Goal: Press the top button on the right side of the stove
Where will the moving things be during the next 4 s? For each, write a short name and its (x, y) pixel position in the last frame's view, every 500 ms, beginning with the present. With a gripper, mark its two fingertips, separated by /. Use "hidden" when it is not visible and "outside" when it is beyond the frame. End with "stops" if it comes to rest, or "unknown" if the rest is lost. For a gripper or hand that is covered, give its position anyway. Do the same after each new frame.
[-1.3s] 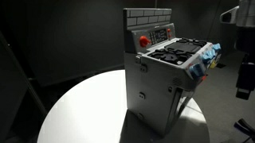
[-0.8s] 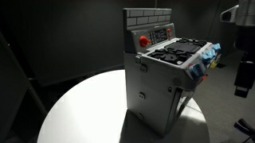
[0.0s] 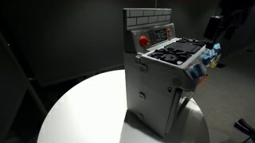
black robot gripper: (209, 48)/(227, 39) (195, 37)/(214, 31) (186, 33)/(204, 28) (180, 31)/(197, 27) (173, 31)/(190, 28) (169, 32)/(185, 29) (170, 32)/(186, 30) (180, 34)/(197, 31) (190, 36)/(208, 32)

